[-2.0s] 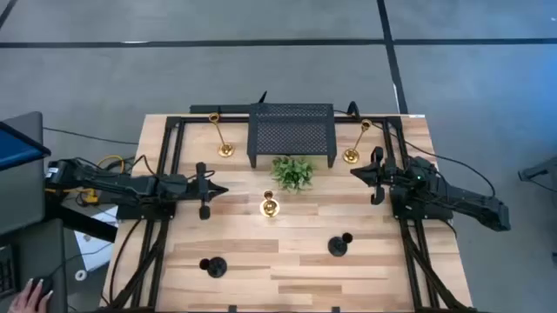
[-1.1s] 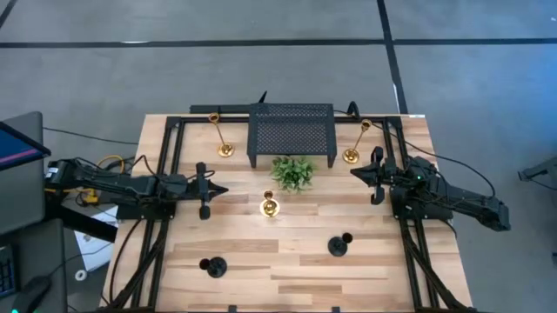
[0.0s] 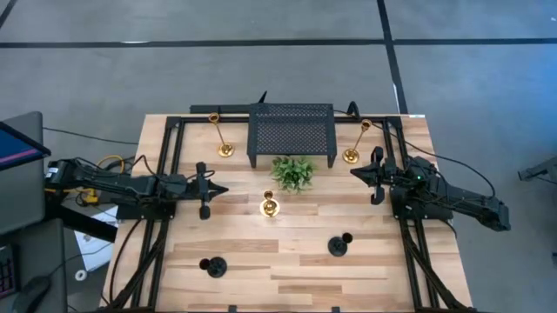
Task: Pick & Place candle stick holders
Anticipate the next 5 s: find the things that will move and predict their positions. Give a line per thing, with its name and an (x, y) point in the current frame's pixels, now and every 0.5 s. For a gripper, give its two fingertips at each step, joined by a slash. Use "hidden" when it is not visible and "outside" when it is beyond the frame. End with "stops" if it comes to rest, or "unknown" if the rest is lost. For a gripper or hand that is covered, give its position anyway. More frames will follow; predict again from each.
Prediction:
robot's left gripper: (229, 190)/(229, 190) (229, 189)/(229, 190) (230, 189)/(230, 189) (230, 188)/(230, 188) (230, 187)/(230, 187) (231, 185)/(231, 186) (216, 156)/(216, 156) (212, 151)/(213, 152) (206, 141)/(213, 146) (212, 137)/(219, 143) (212, 132)/(220, 136)

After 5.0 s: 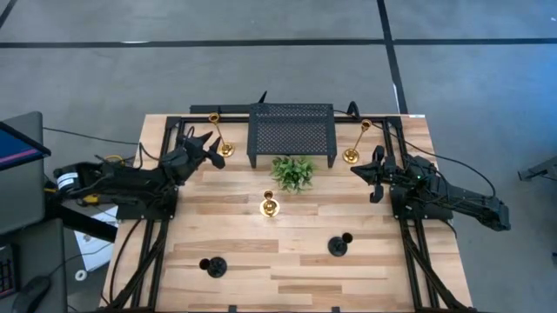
tall gold candlestick holder: (221, 136) (221, 136) (221, 136) (223, 136) (222, 135) (224, 113) (250, 94) (266, 94) (276, 95) stops
robot's left gripper: (212, 132)/(220, 136) (218, 125)/(226, 130) (218, 124)/(225, 128) (225, 128)/(225, 128) (225, 127)/(225, 128) (226, 103)/(226, 104) (255, 86)/(256, 86) (274, 84)/(275, 84) (280, 88)/(280, 88) (280, 88)/(280, 88) (276, 84)/(276, 85)

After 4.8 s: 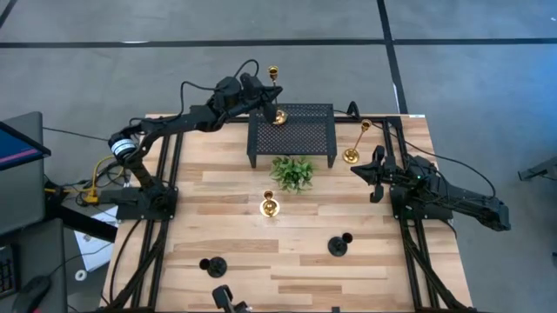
robot's left gripper: (280, 88)/(280, 89) (272, 85)/(273, 85) (271, 85)/(274, 88) (269, 82)/(276, 90) (264, 83)/(272, 91) (240, 97)/(244, 104) (238, 127)/(238, 127) (238, 143)/(238, 143) stops
robot's right gripper: (350, 168)/(350, 168) (350, 168)/(350, 168) (350, 168)/(350, 168) (350, 168)/(350, 168) (350, 169)/(350, 169) (350, 169)/(350, 169) (351, 165)/(351, 165) (360, 156)/(360, 156) (365, 153)/(365, 153) (361, 154)/(365, 151) (359, 143)/(368, 139)

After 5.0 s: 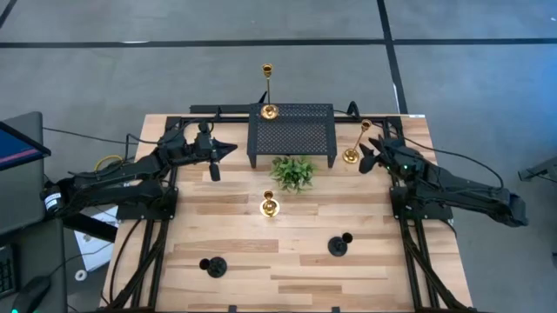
tall gold candlestick holder: (357, 143) (357, 143) (358, 140) (360, 137) (360, 117) (332, 100) (316, 95) stops
robot's right gripper: (359, 143)/(368, 139) (356, 138)/(363, 134) (357, 132)/(359, 132) (357, 129)/(357, 129) (364, 106)/(364, 106) (329, 91)/(329, 91) (312, 85)/(312, 85) (313, 83)/(313, 83) (313, 85)/(313, 85) (313, 85)/(314, 83) (311, 85)/(316, 79)

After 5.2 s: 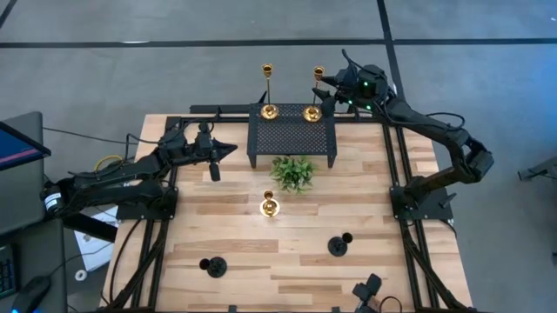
robot's left gripper: (237, 146)/(237, 147) (237, 147)/(237, 147) (237, 147)/(237, 147) (237, 147)/(237, 147) (237, 147)/(237, 147) (237, 147)/(237, 147) (237, 147)/(237, 147) (237, 147)/(237, 147) (238, 151)/(238, 152) (242, 167)/(242, 167) (243, 172)/(243, 172)
robot's right gripper: (313, 89)/(320, 79) (328, 108)/(335, 98) (318, 127)/(318, 127) (310, 117)/(310, 117) (308, 114)/(308, 114) (308, 109)/(308, 109) (308, 109)/(308, 109) (315, 123)/(315, 123) (340, 137)/(340, 137) (341, 156)/(341, 156) (338, 170)/(338, 170)

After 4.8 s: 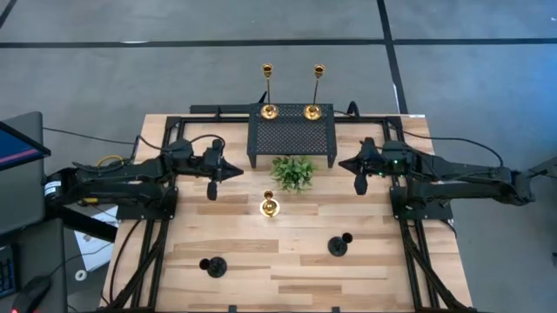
robot's left gripper: (243, 172)/(243, 172) (243, 172)/(243, 172) (243, 178)/(243, 178) (243, 193)/(242, 193) (247, 196)/(247, 196) (249, 198)/(249, 198) (255, 202)/(255, 202) (259, 201)/(259, 201) (260, 199)/(260, 199) (261, 195)/(260, 201) (265, 201)/(264, 209)
robot's right gripper: (339, 164)/(339, 164) (337, 182)/(337, 182) (336, 198)/(336, 198) (326, 202)/(326, 202) (321, 203)/(321, 203) (315, 198)/(315, 198) (315, 194)/(315, 194) stops

